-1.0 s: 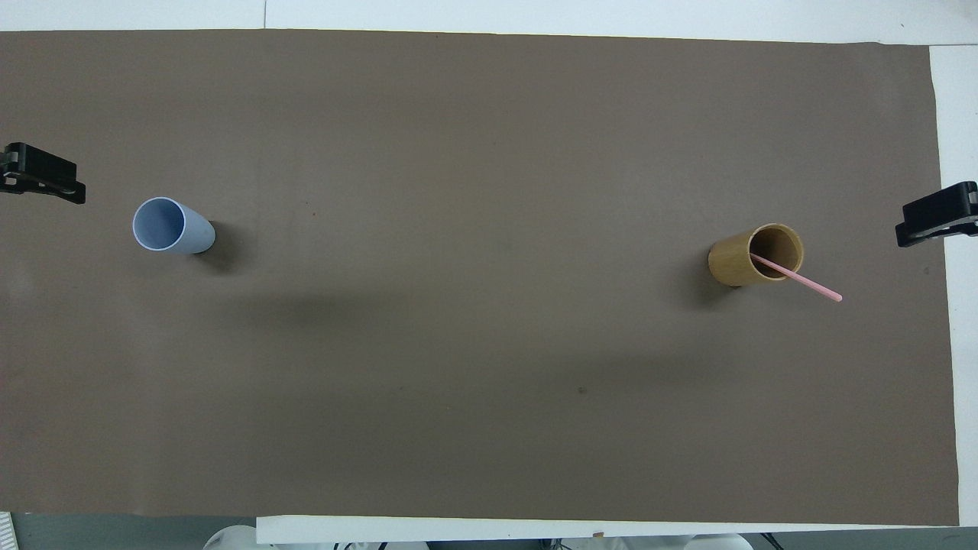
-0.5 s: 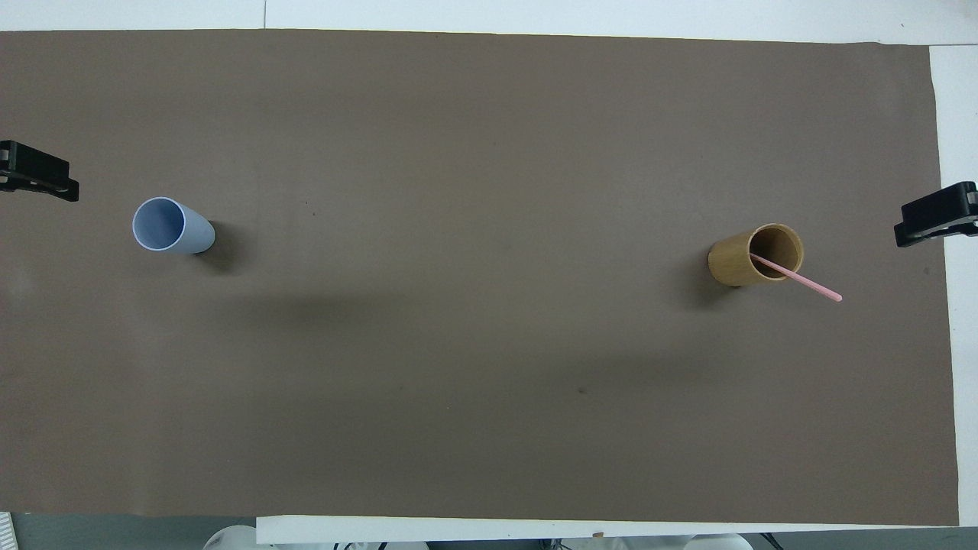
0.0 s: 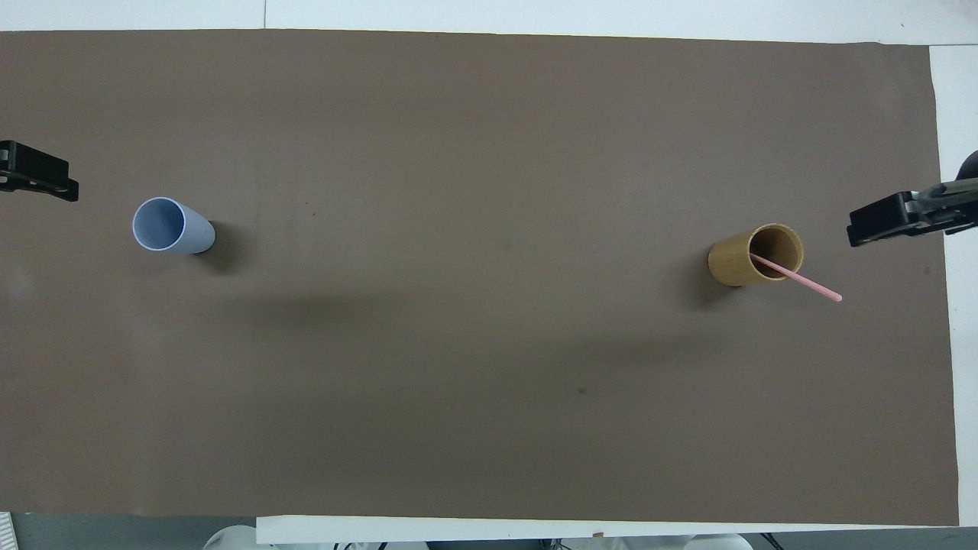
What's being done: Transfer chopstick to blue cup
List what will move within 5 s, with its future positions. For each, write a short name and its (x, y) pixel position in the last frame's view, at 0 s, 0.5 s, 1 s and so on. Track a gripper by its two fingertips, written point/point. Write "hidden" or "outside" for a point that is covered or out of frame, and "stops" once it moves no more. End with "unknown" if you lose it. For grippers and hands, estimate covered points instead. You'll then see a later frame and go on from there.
blue cup: (173, 226) (173, 226) (173, 226) (178, 224) (287, 218) (397, 239) (435, 255) (439, 252) (439, 252) (439, 252) hidden
pink chopstick: (787, 272) (787, 272) (787, 272) (787, 272) (787, 272) (795, 265) (824, 260) (751, 252) (657, 247) hidden hidden
robot's left gripper: (66, 190)/outside (110, 200)/(41, 209) (142, 213)/(82, 226) (149, 230)/(129, 237) (242, 220)/(240, 221) (398, 260)/(395, 261) (417, 263)/(411, 268) (414, 247)/(365, 287) (188, 187)/(134, 237) (61, 207)/outside (63, 200)/outside
robot's right gripper: (940, 223)/(852, 237) (841, 270)/(781, 289) (829, 286)/(789, 306) (835, 294)/(805, 308) (834, 290)/(815, 299) (831, 295)/(826, 297) (912, 285)/(905, 289) (819, 295)/(810, 298) (596, 287)/(587, 288) (449, 295)/(441, 294) (443, 318)/(436, 317)

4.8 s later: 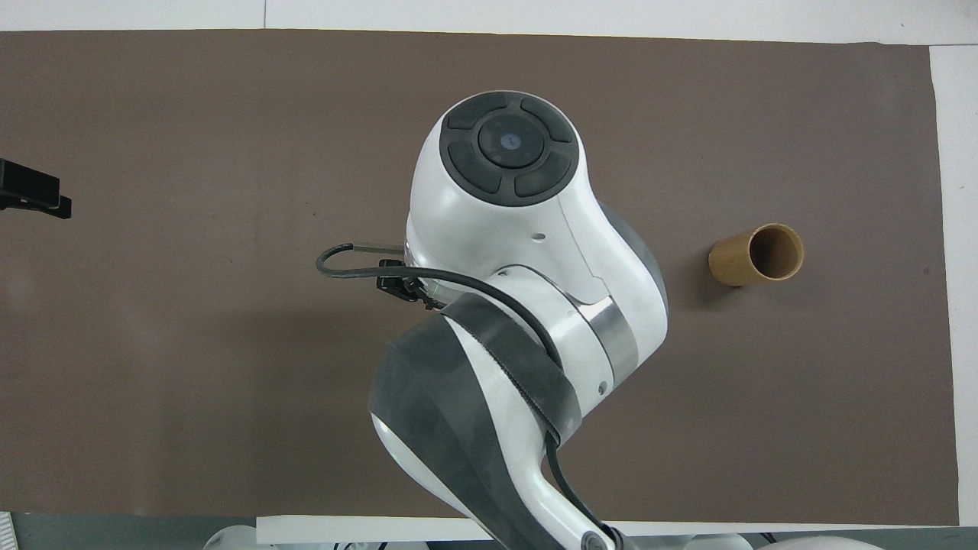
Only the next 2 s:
robot's right gripper: (445, 304)/(437, 303) (441, 338)/(434, 337) (486, 295)/(442, 281) (749, 184)/(666, 170) outside/(925, 232)

